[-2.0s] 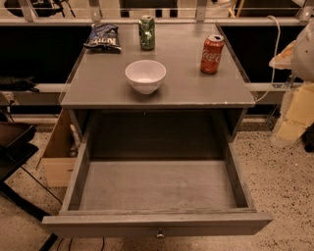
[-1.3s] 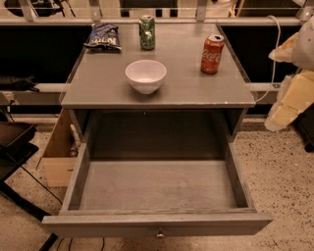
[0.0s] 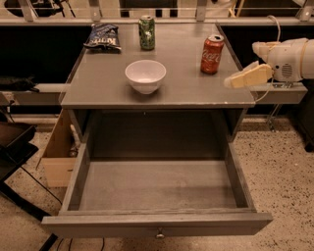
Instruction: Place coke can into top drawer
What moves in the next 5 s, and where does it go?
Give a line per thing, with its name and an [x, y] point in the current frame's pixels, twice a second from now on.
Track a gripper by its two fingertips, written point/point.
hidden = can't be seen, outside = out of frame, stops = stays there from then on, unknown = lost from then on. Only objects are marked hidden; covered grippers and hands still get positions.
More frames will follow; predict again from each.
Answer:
red coke can: [212, 54] [212, 54] [212, 54] [212, 54] [212, 54] [212, 54] [212, 53] [213, 50] [217, 40] [232, 45] [244, 59]
robot gripper with yellow fingers: [227, 83]/[254, 46] [225, 81]/[253, 45] [216, 69]/[246, 35] [207, 59]/[237, 28] [203, 57]/[230, 31] [199, 54]/[223, 34] [202, 51]/[212, 40] [202, 47]/[213, 36] [205, 38]/[216, 25] [217, 44]/[229, 27] [228, 59]/[240, 39]

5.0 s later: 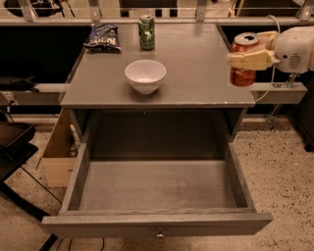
red coke can: [244, 59] [243, 78] [233, 88] [218, 101] [205, 116] [191, 130] [183, 145] [180, 158] [179, 164] [179, 164] [177, 169]
robot gripper with yellow fingers: [228, 59]/[240, 39] [228, 78]/[239, 58] [219, 87]/[229, 68] [205, 101]/[214, 83] [192, 117]/[201, 98] [179, 132]/[187, 113] [171, 150]/[179, 128] [169, 162]/[176, 141] [167, 168]/[175, 147] [167, 167]/[175, 147] [169, 176]/[179, 141]

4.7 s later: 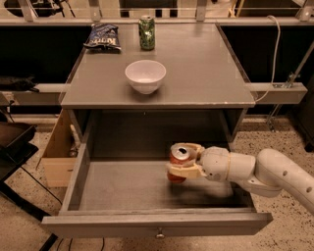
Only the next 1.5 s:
red coke can: [179, 164] [176, 171] stops
robot gripper with yellow fingers: [167, 167]/[175, 147] [170, 181]/[181, 138] [171, 183]/[184, 131] [172, 180]/[184, 128]

